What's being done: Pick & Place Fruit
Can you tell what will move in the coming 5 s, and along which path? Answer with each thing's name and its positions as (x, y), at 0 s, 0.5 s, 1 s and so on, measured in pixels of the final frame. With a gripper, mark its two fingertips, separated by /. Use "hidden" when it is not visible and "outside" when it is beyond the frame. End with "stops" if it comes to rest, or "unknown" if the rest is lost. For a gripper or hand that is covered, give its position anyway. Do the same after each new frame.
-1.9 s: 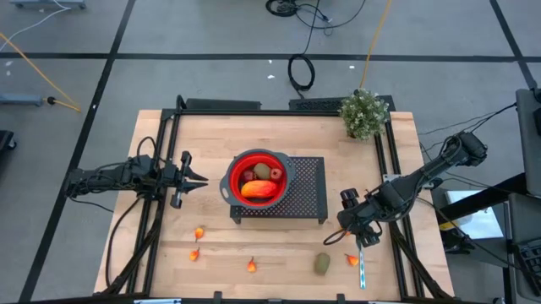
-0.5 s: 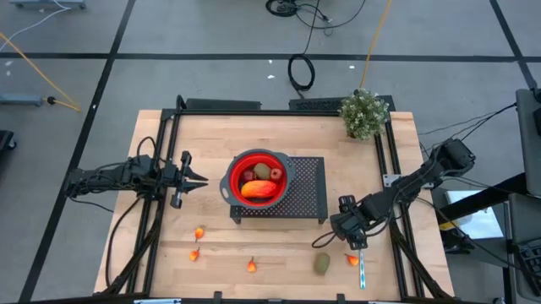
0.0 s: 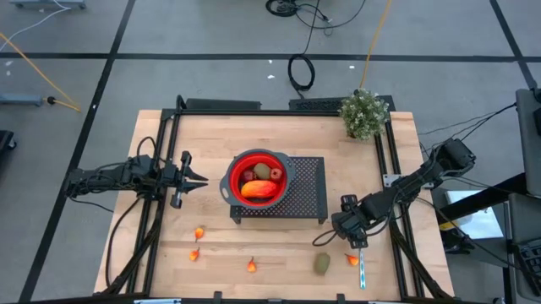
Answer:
small orange: hidden hidden hidden (343, 230) (341, 240) (328, 238) (327, 234) (331, 232) (328, 232) (321, 214) (322, 173)
robot's right gripper: (348, 235)/(346, 219) (348, 232)/(347, 222) (347, 231)/(347, 224) (342, 233)/(343, 227) (341, 252)/(341, 247) (324, 252)/(320, 247) (327, 242)/(320, 235) (332, 240)/(324, 232) (321, 237)/(316, 227) (312, 219)/(312, 209) (318, 165)/(323, 158)

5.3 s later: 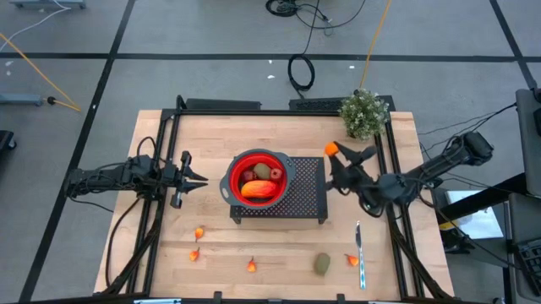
small orange: (331, 149) (320, 152) (308, 155) (300, 158) (291, 162) (277, 163) (269, 161) (265, 158) (265, 159) stops
robot's left gripper: (208, 181)/(208, 184) (208, 181)/(208, 184) (208, 181)/(208, 184) (208, 181)/(208, 184) (208, 181)/(208, 184) (208, 181)/(208, 184) (208, 181)/(208, 184) (208, 180)/(208, 184) (205, 174)/(205, 178) (168, 152)/(165, 156) (205, 152)/(203, 155)
robot's right gripper: (328, 148)/(334, 143) (323, 142)/(330, 137) (300, 159)/(302, 153) (300, 168)/(297, 165) (292, 169)/(291, 164) (273, 171)/(273, 165) (265, 167)/(265, 160) stops

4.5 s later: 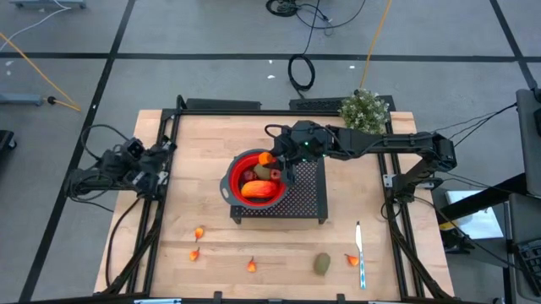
small orange: (265, 159) (265, 163) (265, 167) (264, 169) (264, 170) (264, 170) (264, 169) (264, 167) stops
robot's left gripper: (168, 152)/(165, 156) (205, 152)/(203, 155) (240, 156)/(240, 159) (256, 163)/(256, 166) (259, 166)/(259, 169) (259, 168)/(259, 171) (259, 163)/(260, 166) (259, 156)/(263, 164) (267, 161)/(273, 167) stops
robot's right gripper: (264, 165)/(265, 158) (264, 165)/(265, 158) (264, 172)/(264, 164) (263, 175)/(263, 168) (263, 176)/(263, 168) (263, 176)/(263, 168) (263, 173)/(263, 166) (262, 170)/(263, 162) (261, 169)/(262, 161) (261, 171)/(262, 163) (267, 180)/(268, 165)

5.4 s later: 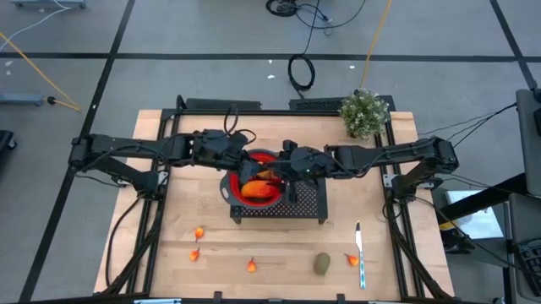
robot's left gripper: (266, 165)/(267, 167) (259, 159)/(261, 163) (258, 155)/(260, 161) (260, 160)/(262, 165) (270, 156)/(272, 162) (268, 157)/(270, 163) (268, 157)/(270, 163) (268, 156)/(271, 165) (261, 147)/(267, 159) (248, 189)/(254, 196) (236, 243)/(241, 250)
robot's right gripper: (268, 183)/(269, 167) (280, 181)/(281, 168) (292, 174)/(292, 173) (303, 180)/(303, 180) (313, 178)/(313, 178) stops

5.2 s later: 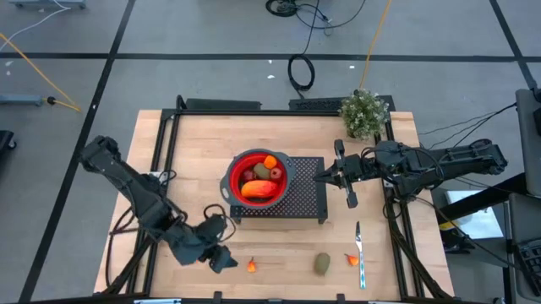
robot's left gripper: (231, 257)/(238, 264) (216, 257)/(227, 263) (197, 238)/(209, 244) (192, 232)/(204, 237) (192, 230)/(204, 234) (186, 227)/(198, 232) (189, 228)/(198, 232) (191, 229)/(196, 231) (193, 234)/(198, 236) (218, 236)/(218, 241) (223, 221)/(222, 229)

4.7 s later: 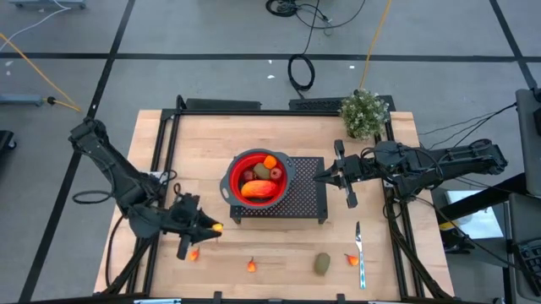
small yellow-red pear: (216, 229) (213, 224) (186, 250) (211, 207) (223, 186) (231, 173) hidden hidden hidden (264, 157) (258, 162)
robot's left gripper: (223, 228)/(222, 235) (219, 221)/(217, 230) (191, 248)/(187, 258) (216, 205)/(214, 214) (230, 178)/(231, 183) (238, 165)/(239, 166) (241, 162)/(242, 161) (243, 150)/(246, 149) (260, 147)/(265, 147) (264, 154)/(269, 158) (258, 160)/(261, 166)
robot's right gripper: (314, 179)/(314, 178) (314, 179)/(314, 178) (312, 183)/(312, 182) (312, 181)/(312, 181) (325, 170)/(325, 169) (334, 166)/(334, 165) stops

